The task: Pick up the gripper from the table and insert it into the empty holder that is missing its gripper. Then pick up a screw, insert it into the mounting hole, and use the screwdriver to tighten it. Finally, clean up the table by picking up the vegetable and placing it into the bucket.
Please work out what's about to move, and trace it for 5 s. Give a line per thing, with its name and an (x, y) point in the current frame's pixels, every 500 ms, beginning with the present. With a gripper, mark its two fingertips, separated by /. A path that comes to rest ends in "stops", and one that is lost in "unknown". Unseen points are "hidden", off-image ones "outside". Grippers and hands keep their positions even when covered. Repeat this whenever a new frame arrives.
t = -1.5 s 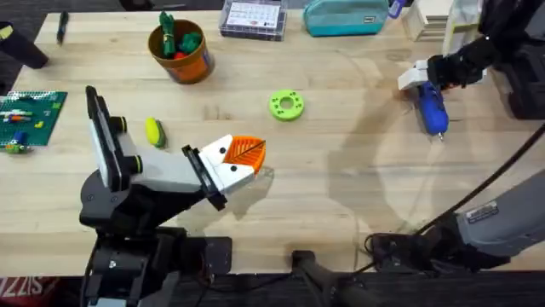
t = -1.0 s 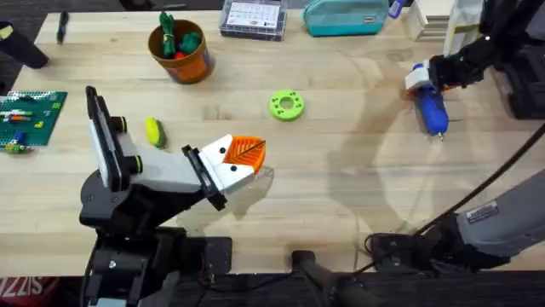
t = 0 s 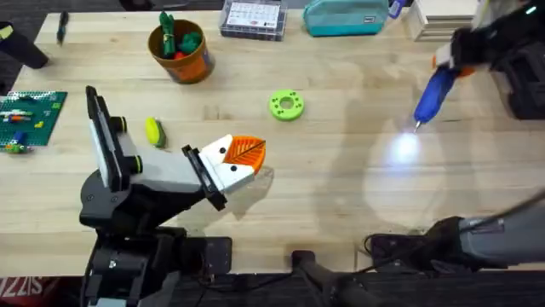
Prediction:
blue electric screwdriver: (442, 80) (433, 71) (424, 62) (394, 42) (313, 33) (282, 41) (264, 52) (221, 63) (204, 60) (193, 71) (192, 70)
right gripper: (435, 67)/(458, 75) (429, 42)/(445, 53) (422, 17)/(433, 30) (399, 2)/(399, 12) (314, 0)/(305, 5) (277, 0)/(269, 10) (266, 3)/(246, 20) (223, 17)/(202, 59) (204, 20)/(184, 65) (193, 30)/(177, 74) (192, 29)/(175, 72)

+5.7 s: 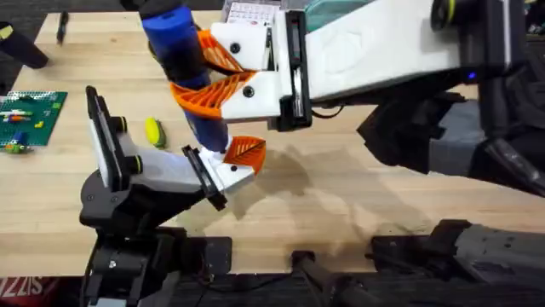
blue electric screwdriver: (187, 76) (188, 74) (189, 73) (192, 73) (177, 38) (264, 40) (324, 48) (348, 59) (349, 66) stops
right gripper: (186, 38)/(170, 83) (187, 36)/(171, 81) (189, 35)/(172, 79) (191, 35)/(175, 76) (169, 0)/(142, 15) (256, 5)/(241, 18) (316, 28)/(312, 42) (339, 52)/(343, 70) (336, 54)/(342, 84) (330, 46)/(336, 88) (344, 58)/(345, 86)

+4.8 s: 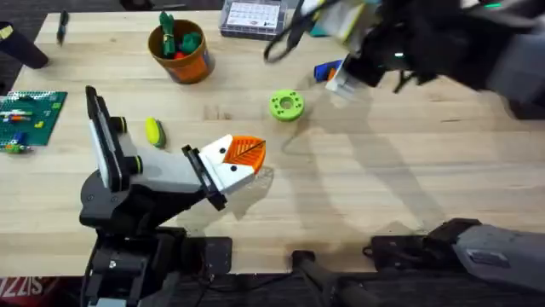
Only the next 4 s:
yellow and green toy corn: (155, 132) (155, 132) (155, 132) hidden hidden (155, 132) (154, 113) (154, 80) (153, 48)
left gripper: (264, 140)/(266, 142) (252, 123)/(278, 163) (247, 123)/(276, 156) (229, 119)/(216, 147) (209, 118)/(171, 141) (186, 121)/(148, 141) (174, 104)/(140, 120) (169, 73)/(142, 84) (164, 43)/(143, 49)
right gripper: (324, 38)/(329, 79) (373, 88)/(369, 96) (379, 118)/(376, 123) stops

